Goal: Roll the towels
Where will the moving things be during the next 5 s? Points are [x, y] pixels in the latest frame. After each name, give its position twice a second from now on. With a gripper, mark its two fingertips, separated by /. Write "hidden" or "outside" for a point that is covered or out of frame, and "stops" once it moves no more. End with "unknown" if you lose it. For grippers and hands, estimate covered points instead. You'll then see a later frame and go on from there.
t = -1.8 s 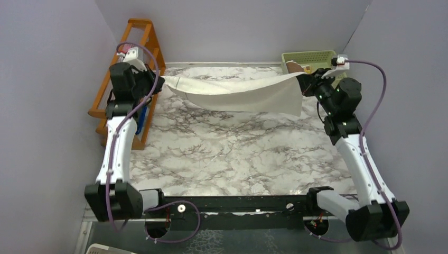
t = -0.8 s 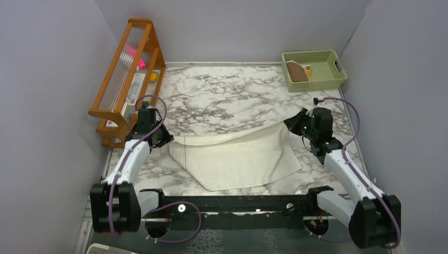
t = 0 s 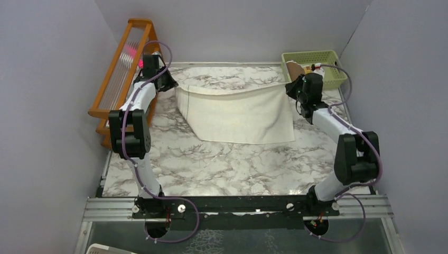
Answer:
cream towel: [237, 114] [237, 80] [229, 130] [228, 136] [229, 128] [229, 128] [229, 128] [229, 128] [242, 130] [251, 131] [251, 131]
robot's left gripper: [177, 84]/[177, 84] [154, 70]/[154, 70] [157, 96]/[157, 96] [175, 110]/[175, 110] [174, 93]/[182, 87] [187, 96]/[191, 93] [192, 105]/[195, 104] [192, 108]/[196, 106] [189, 111]/[194, 108] [189, 107]/[194, 105] [186, 107]/[193, 106]
robot's right gripper: [288, 85]/[289, 85] [310, 71]/[311, 71] [301, 93]/[301, 93] [281, 99]/[282, 100] [266, 83]/[279, 87] [264, 100]/[272, 101] [271, 111]/[283, 116] [271, 127]/[286, 137] [295, 127]/[307, 142] [305, 107]/[319, 121] [302, 103]/[315, 116]

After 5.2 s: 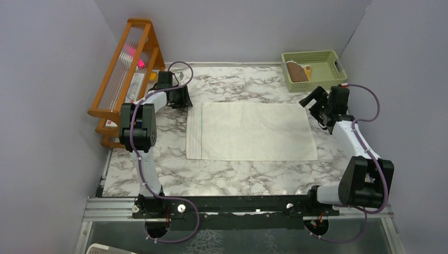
cream towel: [251, 131] [251, 131] [249, 131] [249, 131] [248, 131] [243, 129] [242, 128] stops
robot's left gripper: [186, 107]/[192, 106] [187, 103]/[190, 103] [188, 103]/[190, 103] [190, 102]/[192, 102] [186, 103]/[186, 103] [182, 98]/[182, 98] [182, 99]/[182, 99] [182, 100]/[182, 100] [182, 99]/[182, 99] [180, 82]/[180, 82] [183, 103]/[183, 103]
robot's right gripper: [301, 102]/[315, 115] [301, 102]/[315, 115] [301, 98]/[315, 111] [301, 99]/[316, 110] [302, 102]/[318, 110] [295, 103]/[308, 105] [289, 102]/[300, 102] [290, 100]/[295, 100] [293, 101]/[294, 101] [299, 91]/[299, 91] [298, 103]/[299, 104]

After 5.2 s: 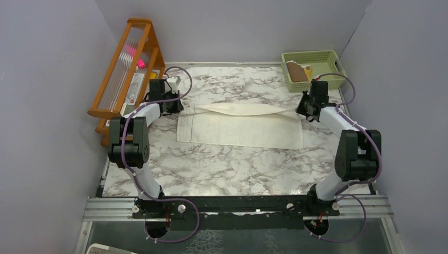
robot's left gripper: [183, 108]/[183, 108] [179, 108]/[179, 108] [176, 118]/[176, 118] [176, 126]/[177, 126] [169, 125]/[177, 123] [175, 130]/[181, 129] [178, 129]/[182, 128] stops
robot's right gripper: [298, 110]/[299, 110] [300, 116]/[301, 117] [303, 124]/[303, 124] [302, 131]/[304, 132] [306, 126]/[316, 134] [293, 124]/[304, 130] [289, 123]/[300, 129] [289, 129]/[300, 135] [294, 132]/[304, 137] [295, 134]/[304, 140] [294, 140]/[302, 146]

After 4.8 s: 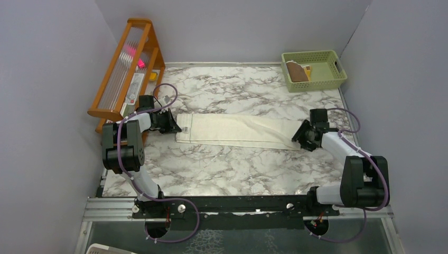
cream towel: [239, 131] [239, 131] [239, 131] [240, 132] [238, 132] [229, 130] [218, 127] [231, 128] [235, 129] [238, 129] [241, 130]
robot's left gripper: [180, 130]/[180, 130] [180, 130]/[180, 130] [180, 130]/[180, 130] [180, 130]/[180, 130] [181, 130]/[181, 130] [167, 120]/[167, 120] [168, 106]/[168, 106] [218, 106]/[218, 106] [245, 121]/[245, 121] [255, 119]/[255, 119] [261, 124]/[261, 124]
robot's right gripper: [294, 140]/[302, 146] [295, 141]/[301, 146] [301, 144]/[302, 145] [308, 144]/[309, 145] [307, 134]/[315, 140] [295, 123]/[304, 128] [289, 121]/[298, 125] stops

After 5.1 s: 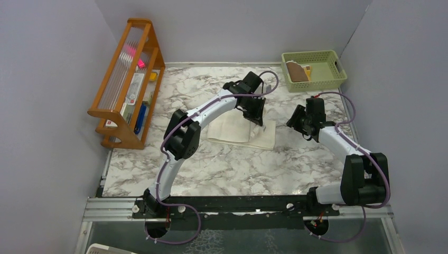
cream towel: [242, 130] [244, 130] [248, 131] [249, 131] [250, 131] [251, 132] [253, 132] [253, 133] [253, 133] [256, 126] [245, 126]
robot's left gripper: [262, 125]/[262, 125] [268, 125]/[268, 125] [272, 127]/[272, 127] [275, 123]/[275, 123] [276, 123]/[276, 123] [272, 128]/[279, 128] [248, 115]/[255, 113] [239, 116]/[245, 115] [234, 115]/[241, 113] [199, 103]/[206, 100] [183, 110]/[189, 106]
robot's right gripper: [288, 123]/[297, 128] [288, 124]/[297, 128] [288, 124]/[297, 129] [287, 125]/[296, 129] [287, 126]/[296, 131] [286, 125]/[296, 130] [278, 126]/[292, 134] [278, 128]/[287, 133] [283, 133]/[284, 133] [267, 108]/[268, 108] [206, 98]/[207, 98]

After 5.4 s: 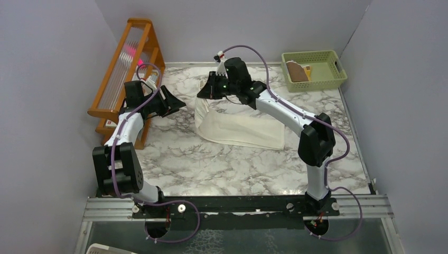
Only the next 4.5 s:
cream towel: [237, 126] [242, 127] [246, 128] [249, 129] [251, 130] [253, 131] [255, 131] stops
robot's left gripper: [180, 108]/[185, 104] [181, 108]/[186, 104] [199, 111]/[205, 108] [200, 109]/[206, 106] [201, 110]/[207, 107] [201, 111]/[207, 108] [201, 113]/[208, 109] [201, 113]/[208, 110] [229, 111]/[231, 111] [239, 121]/[239, 121]
robot's right gripper: [198, 96]/[198, 96] [217, 113]/[218, 113] [251, 115]/[252, 115] [268, 121]/[269, 121] [272, 125]/[273, 125] [277, 126]/[277, 126] [280, 131]/[281, 132] [279, 132]/[287, 135] [287, 115]/[294, 117] [269, 133]/[270, 133]

